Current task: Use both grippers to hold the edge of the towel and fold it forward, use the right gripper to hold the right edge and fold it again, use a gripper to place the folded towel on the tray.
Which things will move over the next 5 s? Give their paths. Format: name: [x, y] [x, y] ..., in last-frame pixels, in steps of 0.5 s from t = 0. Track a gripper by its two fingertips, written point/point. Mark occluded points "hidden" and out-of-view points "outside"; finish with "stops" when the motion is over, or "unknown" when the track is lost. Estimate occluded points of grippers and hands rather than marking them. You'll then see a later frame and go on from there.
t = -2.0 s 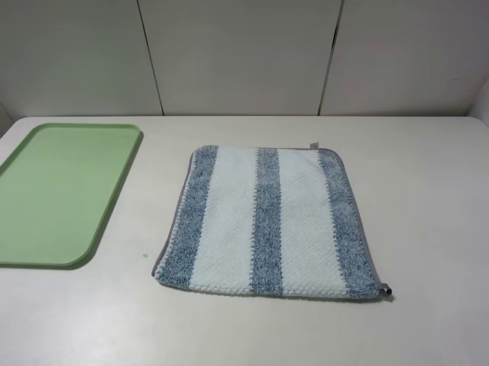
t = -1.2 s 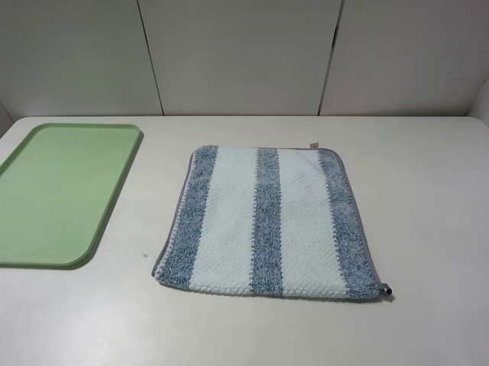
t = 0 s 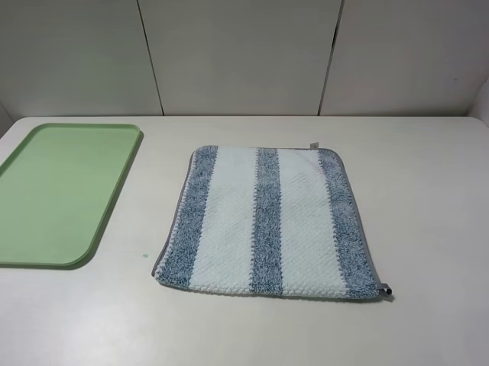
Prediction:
left gripper: outside outside [68, 220]/[59, 137] [115, 262]/[118, 186] [142, 285]/[151, 213] [153, 296]/[164, 228] [160, 302]/[175, 237] [166, 306]/[182, 245] [172, 308]/[187, 252] [178, 298]/[189, 258] [185, 279]/[189, 264]
right gripper: outside outside [431, 222]/[474, 156] [386, 250]/[404, 177] [357, 268]/[366, 200] [352, 292]/[357, 225] [361, 319]/[362, 250] [360, 323]/[357, 258] [357, 330]/[350, 267] [354, 324]/[347, 277] [347, 302]/[345, 285]

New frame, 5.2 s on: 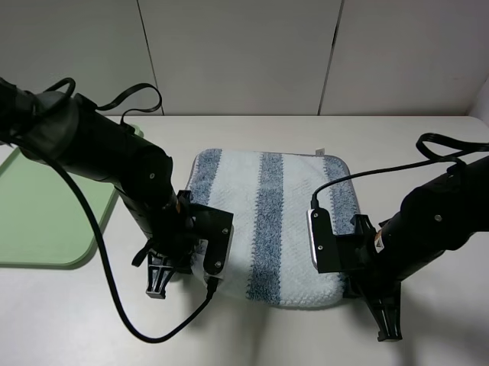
blue and white striped towel: [270, 227] [269, 227] [268, 228] [263, 228] [258, 234] [258, 249] [257, 252] [253, 242] [247, 237] [243, 235] [240, 234]
left gripper: [187, 273]/[189, 266] [189, 268]/[191, 262] [186, 272]/[188, 266] [174, 276]/[176, 269] [152, 273]/[155, 266] [130, 277]/[132, 270] [126, 271]/[128, 264] [129, 245]/[132, 238] [131, 224]/[133, 218] [144, 216]/[145, 210] [151, 208]/[153, 202]
right gripper: [345, 295]/[345, 287] [341, 290]/[341, 284] [342, 289]/[341, 283] [351, 289]/[350, 282] [365, 292]/[364, 284] [381, 303]/[382, 293] [385, 293]/[387, 282] [370, 256]/[371, 248] [348, 225]/[349, 218] [335, 212]/[336, 205] [325, 208]/[326, 201]

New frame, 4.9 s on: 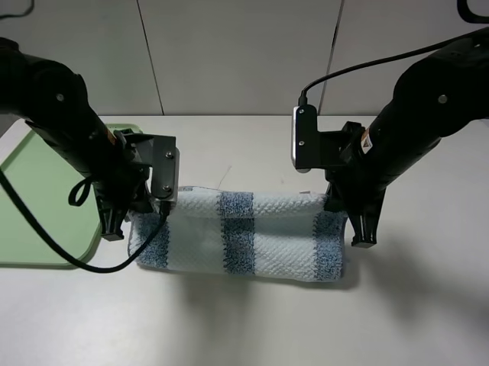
left gripper: [149, 210]/[151, 204] [163, 197]/[164, 191] [170, 202]/[168, 176] [175, 207]/[169, 160] [175, 204]/[167, 156] outside outside outside outside outside outside
right gripper: [325, 208]/[326, 202] [324, 204]/[325, 198] [329, 213]/[327, 185] [335, 223]/[332, 171] [331, 228]/[340, 189] [324, 239]/[358, 227] [320, 244]/[367, 246] [320, 246]/[367, 247] [319, 245]/[366, 247] [315, 241]/[361, 243] [307, 230]/[350, 229]

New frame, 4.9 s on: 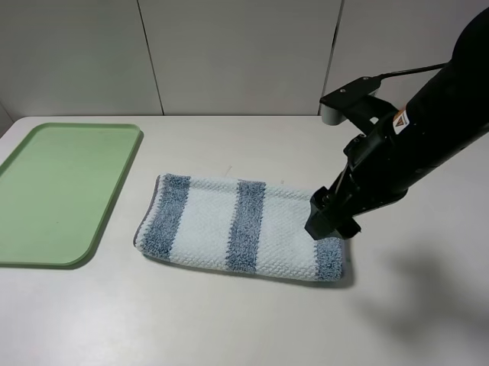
blue and white striped towel: [243, 228] [243, 228] [243, 228] [243, 228] [243, 228] [242, 228] [242, 227] [254, 229] [287, 227] [327, 220] [341, 217]
right gripper: [309, 233]/[352, 234] [295, 221]/[348, 212] [296, 210]/[356, 204] [302, 205]/[362, 206] [308, 231]/[365, 231] [305, 241]/[353, 242] [309, 240]/[338, 240] [322, 238]/[330, 237] [354, 227]/[362, 226] [389, 205]/[398, 203] [397, 195]/[406, 193]

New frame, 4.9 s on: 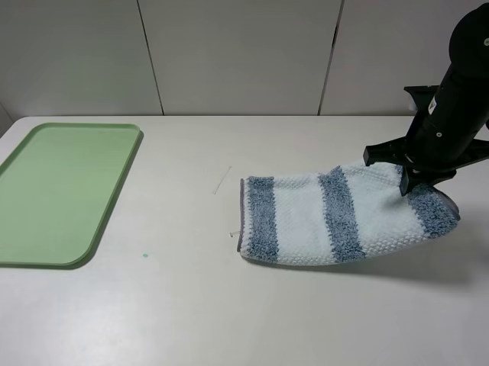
blue and white striped towel: [344, 216] [333, 220] [315, 218] [301, 218] [291, 219] stops
right gripper: [403, 194]/[411, 192] [381, 197]/[389, 195] [348, 191]/[356, 189] [319, 193]/[327, 191] [292, 200]/[301, 199] [293, 202]/[315, 192] [299, 202]/[338, 182] [304, 202]/[360, 173] [346, 232]/[413, 217] [409, 274]/[487, 278] outside

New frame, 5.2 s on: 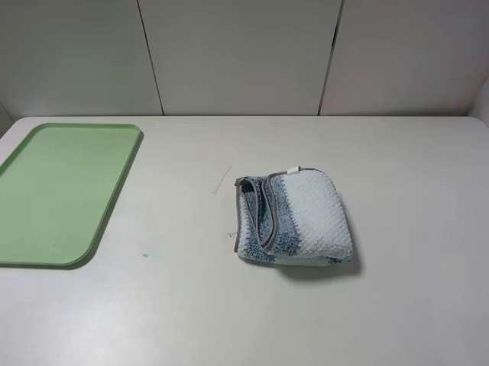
left gripper: outside outside outside outside outside outside [35, 167]/[0, 174] [105, 164]/[46, 170] [187, 178]/[126, 178] [253, 188]/[191, 186] [288, 201]/[225, 201]

